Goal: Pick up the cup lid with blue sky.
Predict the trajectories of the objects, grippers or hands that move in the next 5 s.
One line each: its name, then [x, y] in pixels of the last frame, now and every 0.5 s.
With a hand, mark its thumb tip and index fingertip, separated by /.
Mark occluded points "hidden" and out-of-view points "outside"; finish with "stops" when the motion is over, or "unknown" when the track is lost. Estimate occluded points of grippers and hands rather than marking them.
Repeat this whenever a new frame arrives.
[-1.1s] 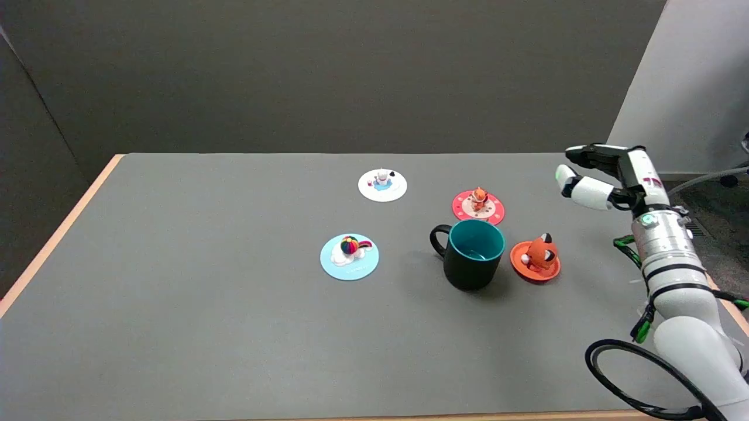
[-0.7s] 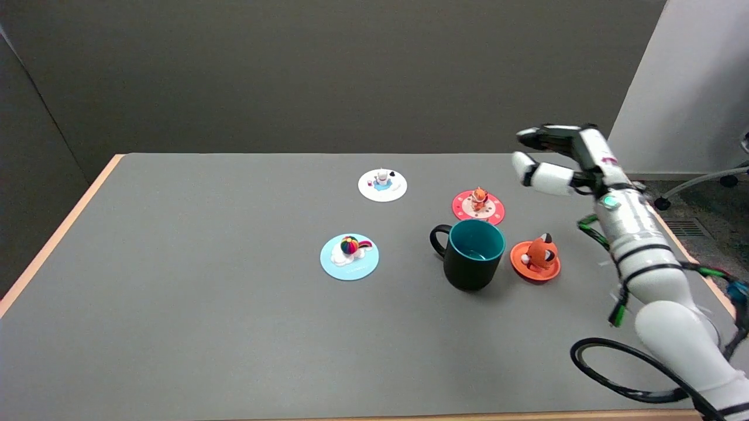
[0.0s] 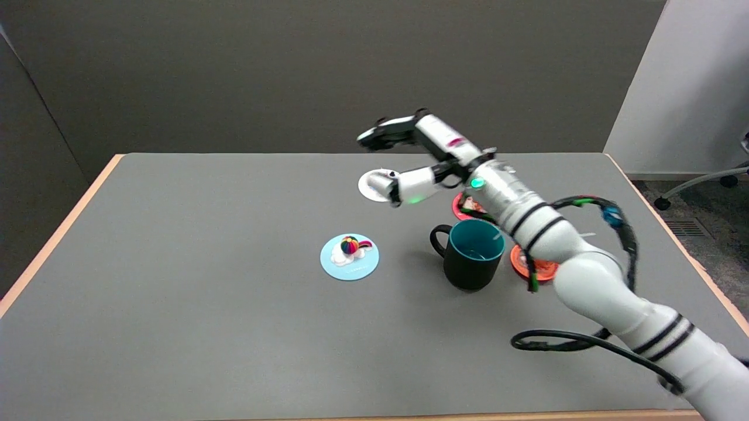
white five-fingered robot hand: [369, 179]/[358, 140] [334, 233]/[320, 185] [344, 240]/[331, 197] [352, 246]/[345, 214] [349, 247]/[342, 217] [347, 254]/[338, 223] [348, 260]/[339, 229] [347, 260]/[339, 231] [347, 254]/[340, 232] [347, 251]/[342, 236] [346, 252]/[344, 238]

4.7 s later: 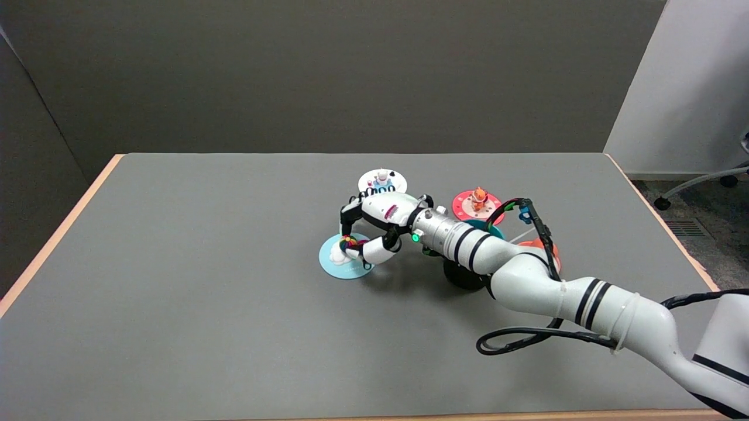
light blue cup lid with rainbow balloon: [349, 256] [346, 256] [346, 255] [348, 253] [348, 253] [348, 253] [347, 251] [347, 250] [346, 246] [347, 238] [352, 225]
white five-fingered robot hand: [346, 250]/[343, 237] [345, 253]/[345, 239] [348, 247]/[352, 230] [357, 228]/[355, 226] [352, 242]/[341, 216] [346, 253]/[336, 226] [345, 252]/[338, 228] [343, 252]/[341, 231] [343, 249]/[342, 229] [345, 242]/[344, 222] [351, 232]/[350, 211]

